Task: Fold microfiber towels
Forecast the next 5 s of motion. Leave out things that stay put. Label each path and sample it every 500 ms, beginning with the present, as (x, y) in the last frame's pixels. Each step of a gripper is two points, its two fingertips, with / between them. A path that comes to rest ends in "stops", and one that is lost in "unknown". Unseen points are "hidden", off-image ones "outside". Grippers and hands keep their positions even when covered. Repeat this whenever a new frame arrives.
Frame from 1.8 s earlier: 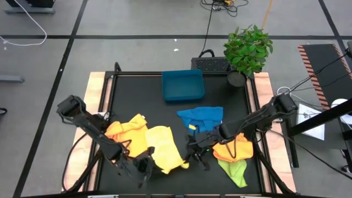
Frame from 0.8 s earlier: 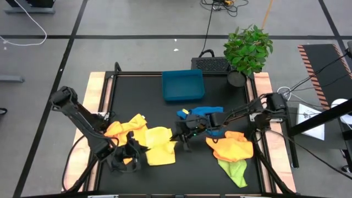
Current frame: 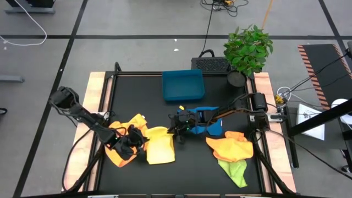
yellow microfiber towel: (160, 145) (161, 145) (161, 145) (161, 145) (161, 145) (161, 145) (161, 145) (161, 144) (161, 143) (161, 140) (161, 137)
left gripper: (150, 139)/(149, 140) (148, 139)/(145, 147) (152, 146)/(150, 152) (155, 152)/(155, 156) (153, 157)/(152, 159) (158, 156)/(154, 163) (163, 157)/(161, 163) (167, 159)/(166, 162) (170, 158)/(169, 160) (172, 153)/(171, 155) (173, 150)/(173, 152)
right gripper: (167, 131)/(167, 133) (167, 125)/(167, 130) (169, 136)/(169, 142) (172, 148)/(170, 154) (171, 152)/(174, 161) (170, 151)/(174, 161) (169, 147)/(172, 157) (169, 147)/(171, 157) (170, 148)/(172, 158) (171, 147)/(173, 157) (171, 145)/(174, 155)

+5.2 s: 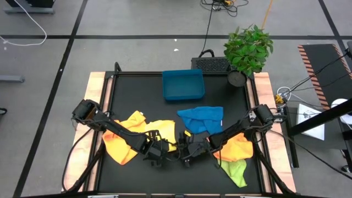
yellow microfiber towel: (161, 137) (161, 137) (161, 136) (161, 136) (161, 136) (161, 136) (161, 136) (163, 132) (171, 111) (176, 89) (179, 81)
left gripper: (174, 150)/(173, 151) (174, 150)/(173, 151) (173, 150)/(173, 152) (173, 146)/(173, 147) (173, 141)/(172, 143) (173, 136)/(172, 138) (169, 135)/(168, 137) (165, 130)/(165, 131) (167, 108)/(166, 110) (168, 86)/(167, 87) (172, 78)/(171, 80)
right gripper: (172, 144)/(174, 154) (170, 142)/(172, 152) (170, 144)/(171, 150) (170, 143)/(171, 148) (170, 142)/(171, 145) (171, 141)/(171, 143) (171, 139)/(171, 141) (174, 136)/(174, 138) (181, 115)/(181, 117) (187, 92)/(187, 93) (190, 83)/(191, 85)

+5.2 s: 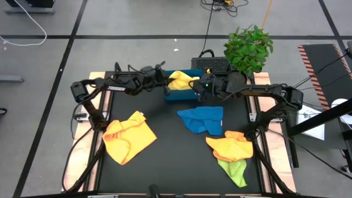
left gripper: (175, 79)/(174, 80) (177, 82)/(177, 83) (177, 83)/(177, 84) (176, 84)/(175, 86) (175, 84)/(175, 86) (175, 85)/(174, 89) (174, 84)/(172, 91) (170, 87)/(168, 95) (165, 91)/(164, 98) (159, 100)/(159, 105) (154, 112)/(154, 116)
right gripper: (191, 84)/(191, 86) (195, 84)/(195, 86) (194, 85)/(195, 87) (194, 87)/(194, 88) (193, 85)/(193, 87) (192, 81)/(193, 89) (191, 79)/(192, 89) (192, 84)/(192, 93) (193, 90)/(193, 97) (195, 100)/(195, 106) (196, 113)/(198, 118)

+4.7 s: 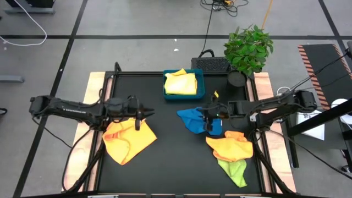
left gripper: (155, 109)/(155, 113) (153, 114)/(153, 118) (156, 115)/(156, 119) (168, 120)/(168, 124) (174, 122)/(174, 127) (181, 114)/(181, 119) (184, 114)/(183, 119) (184, 115)/(184, 118) stops
right gripper: (198, 110)/(199, 117) (195, 115)/(198, 119) (194, 119)/(197, 122) (191, 118)/(193, 120) (193, 116)/(193, 118) (198, 113)/(199, 114) (198, 113)/(199, 114) (198, 113)/(199, 114) (198, 110)/(201, 114) (203, 115)/(207, 120) (206, 120)/(209, 125)

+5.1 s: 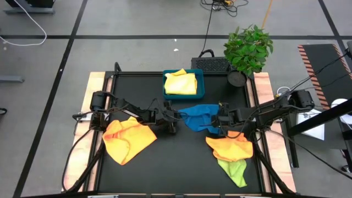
blue microfiber towel: (201, 118) (202, 116) (202, 116) (202, 116) (202, 116) (202, 116) (202, 115) (200, 115) (199, 114) (196, 115) (182, 122)
left gripper: (186, 115)/(186, 117) (186, 115)/(186, 117) (186, 115)/(186, 117) (186, 115)/(186, 117) (186, 115)/(186, 117) (186, 115)/(186, 117) (186, 114)/(185, 116) (184, 113)/(183, 114) (183, 112)/(183, 114) (179, 110)/(178, 112) (159, 116)/(159, 117)
right gripper: (207, 120)/(209, 126) (208, 121)/(210, 126) (208, 122)/(210, 125) (209, 123)/(210, 125) (209, 123)/(210, 124) (206, 118)/(207, 120) (206, 117)/(206, 118) (207, 116)/(208, 118) (208, 116)/(209, 118) (211, 115)/(211, 117) (205, 117)/(206, 118)

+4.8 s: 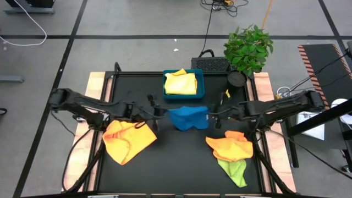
blue microfiber towel: (189, 117) (173, 130) (175, 141) (178, 142) (180, 136) (180, 138) stops
left gripper: (169, 111)/(168, 112) (145, 124)/(145, 125) (148, 130)/(147, 131) (152, 125)/(151, 126) (155, 120)/(155, 122) (157, 131)/(157, 132) (159, 137)/(159, 140) (160, 136)/(159, 140) (161, 134)/(160, 140) (162, 135)/(160, 142) (162, 138)/(160, 145)
right gripper: (208, 113)/(208, 115) (202, 122)/(202, 124) (202, 127)/(203, 129) (202, 123)/(203, 125) (202, 120)/(203, 121) (204, 129)/(204, 131) (204, 135)/(204, 137) (201, 134)/(202, 137) (199, 132)/(199, 137) (195, 124)/(198, 133) (194, 115)/(197, 125)

